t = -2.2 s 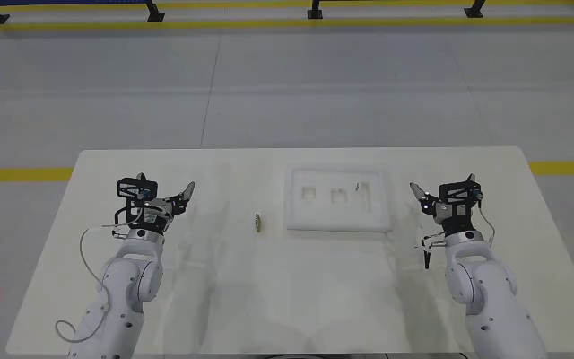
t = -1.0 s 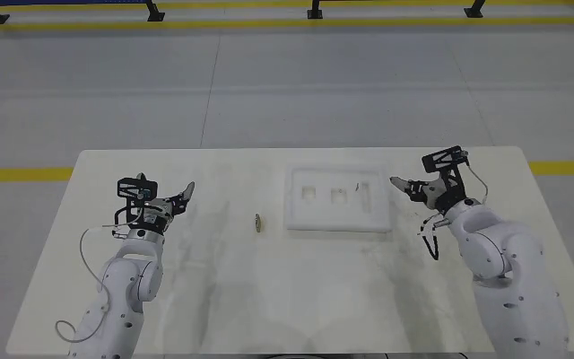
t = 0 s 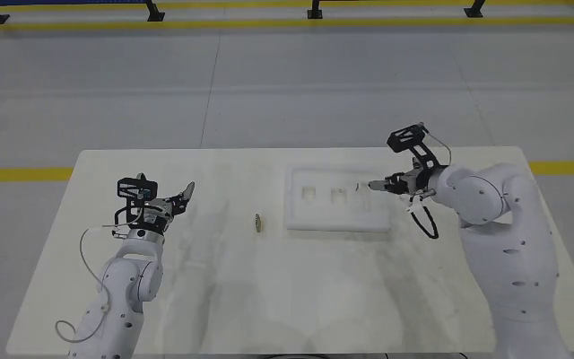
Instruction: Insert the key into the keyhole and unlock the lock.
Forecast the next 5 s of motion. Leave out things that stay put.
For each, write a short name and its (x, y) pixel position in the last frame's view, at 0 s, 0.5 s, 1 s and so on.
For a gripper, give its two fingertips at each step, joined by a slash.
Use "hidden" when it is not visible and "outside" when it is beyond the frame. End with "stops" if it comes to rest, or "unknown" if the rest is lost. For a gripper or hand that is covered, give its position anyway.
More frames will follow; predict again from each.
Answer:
robot's right gripper: (370, 185)/(415, 167) (345, 180)/(391, 171) (341, 189)/(382, 182) (347, 183)/(369, 179) (345, 181)/(365, 179) (347, 185)/(364, 183) (351, 184)/(362, 183) (355, 184)/(356, 184) (356, 178)/(356, 178) (355, 173)/(356, 173) (355, 171)/(355, 171)

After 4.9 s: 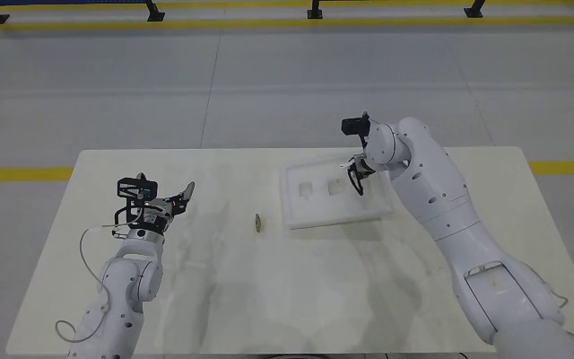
robot's left gripper: (141, 173)/(198, 183) (141, 171)/(198, 181) (193, 158)/(242, 183) (211, 158)/(257, 187) (252, 165)/(289, 201) (263, 169)/(296, 204) (261, 172)/(294, 206) stops

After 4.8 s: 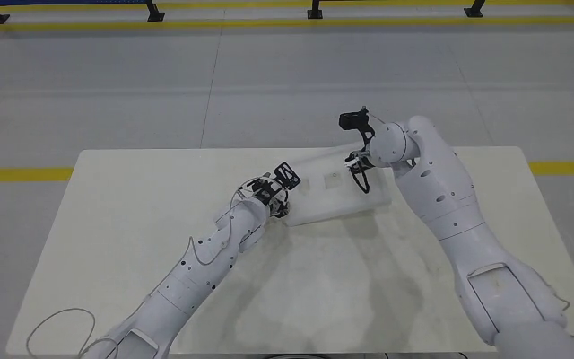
white foam tray: (333, 183) (333, 183) (333, 182) (332, 182) (331, 180) (329, 178) (328, 179) (329, 190) (329, 195) stops
robot's left gripper: (262, 173)/(291, 208) (262, 172)/(291, 207) (262, 170)/(292, 205) (262, 169)/(292, 204) (261, 168)/(292, 203) (261, 168)/(292, 203) (260, 167)/(291, 202) (262, 164)/(295, 199) (267, 166)/(299, 200) (263, 159)/(298, 190) (248, 149)/(290, 177)
robot's right gripper: (349, 165)/(350, 165) (349, 160)/(350, 159) (352, 163)/(352, 163) (354, 163)/(354, 163) (349, 159)/(349, 159) (345, 158)/(345, 158) (347, 158)/(347, 158) (349, 174)/(350, 174) (346, 173)/(346, 173) (345, 160)/(346, 160) (352, 146)/(352, 147)

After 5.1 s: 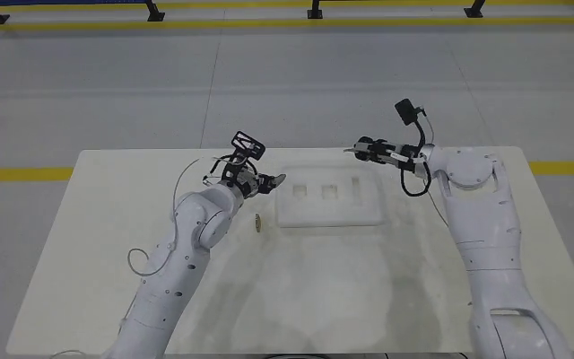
small metal key: (350, 150) (353, 164) (354, 173) stops
robot's left gripper: (245, 151)/(288, 178) (239, 179)/(281, 201) (238, 181)/(280, 204) (229, 198)/(273, 213) (238, 208)/(274, 221) (248, 215)/(266, 222) (250, 215)/(261, 220) (254, 215)/(257, 217) (252, 214)/(258, 216) (248, 214)/(257, 218) (255, 214)/(256, 214)
robot's right gripper: (354, 146)/(354, 146) (360, 157)/(360, 158) (356, 172)/(356, 172) stops

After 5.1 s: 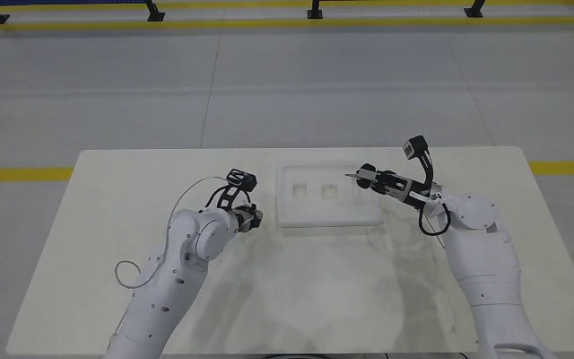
small metal key: (352, 175) (351, 174) (369, 168) (376, 179) (377, 183) (372, 188) (365, 196) (358, 194) (350, 191) (348, 188) (343, 186)
brass padlock: (258, 217) (280, 197) (306, 187) (317, 183) (317, 181) (313, 179) (316, 175) stops
robot's left gripper: (257, 211)/(258, 212) (278, 190)/(278, 190) (306, 179)/(306, 179) (316, 177)/(316, 177) (316, 177)/(316, 176) (312, 174)/(312, 174) (316, 171)/(316, 170) stops
robot's right gripper: (356, 172)/(356, 172) (356, 171)/(356, 171) (377, 162)/(377, 163) (382, 179)/(382, 179) (384, 180)/(384, 180) (379, 185)/(378, 185) (371, 195)/(371, 195) (363, 192)/(362, 192) (357, 191)/(356, 192) (353, 185)/(353, 185) (349, 183)/(349, 183)

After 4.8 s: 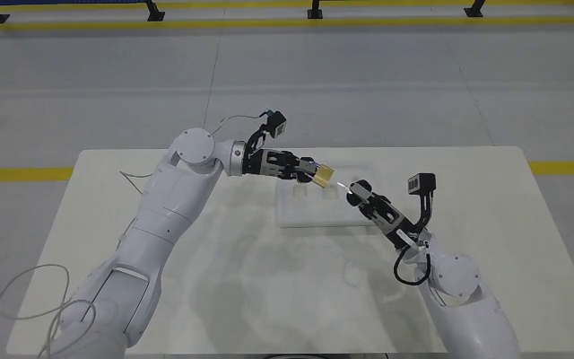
small metal key: (343, 187) (343, 185) (338, 185) (336, 183) (335, 183) (334, 180) (335, 179) (338, 183) (342, 194) (343, 204) (343, 204)
brass padlock: (319, 174) (317, 175) (317, 175) (317, 175) (317, 175) (318, 173) (319, 173) (316, 174) (311, 185) stops
robot's left gripper: (317, 169)/(318, 169) (316, 170)/(317, 170) (316, 170)/(317, 170) (316, 170)/(317, 170) (316, 170)/(317, 170) (316, 170)/(317, 170) (316, 170)/(317, 170) (314, 170)/(315, 170) (305, 184)/(305, 184) (307, 189)/(308, 189) (309, 186)/(309, 186)
robot's right gripper: (350, 184)/(350, 184) (348, 183)/(348, 183) (344, 183)/(344, 183) (343, 181)/(342, 181) (340, 181)/(340, 181) (339, 179)/(339, 179) (337, 178)/(337, 178) (343, 181)/(343, 182) (348, 192)/(348, 192) (348, 202)/(348, 202) (347, 202)/(347, 202)

